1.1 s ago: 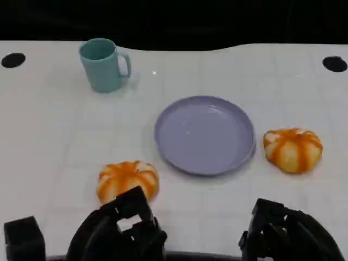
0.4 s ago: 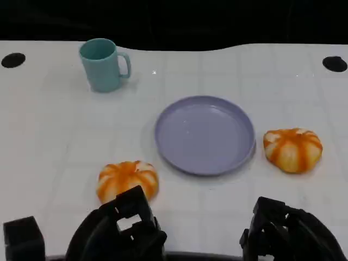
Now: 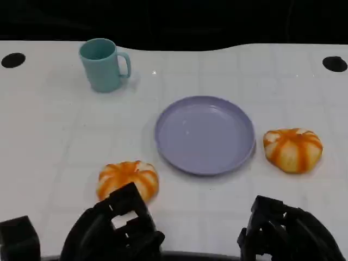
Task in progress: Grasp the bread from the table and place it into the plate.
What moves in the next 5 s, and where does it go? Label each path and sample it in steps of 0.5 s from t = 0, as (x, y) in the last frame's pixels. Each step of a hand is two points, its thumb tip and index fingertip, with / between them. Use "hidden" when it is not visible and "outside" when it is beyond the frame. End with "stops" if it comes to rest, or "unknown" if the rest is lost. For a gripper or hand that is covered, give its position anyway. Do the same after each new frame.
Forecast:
orange-striped bread roll: (128, 184) (128, 184) (128, 184) (128, 184) (128, 184) (130, 184) (130, 183) (131, 182) (140, 157) (149, 132) (161, 114)
left robot hand: (163, 235)/(153, 229) (159, 219)/(164, 167) (143, 213)/(155, 146) (132, 208)/(151, 148) (131, 204)/(147, 155) (138, 198)/(149, 158) (143, 195)/(149, 160) (147, 192)/(149, 163) (153, 174)/(156, 146) (158, 156)/(163, 128) (167, 141)/(174, 115)

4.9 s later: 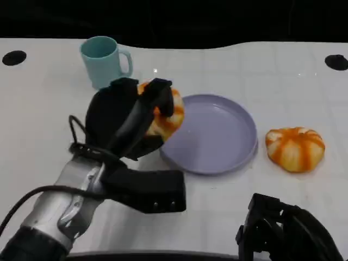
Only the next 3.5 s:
orange-striped bread roll: (156, 113) (180, 119) (188, 144) stops
left robot hand: (162, 141)/(169, 114) (186, 142)/(194, 117) (194, 149)/(219, 106) (201, 149)/(213, 92) (195, 166)/(195, 121) (181, 193)/(171, 175) (173, 219)/(158, 208) (168, 229)/(154, 221)

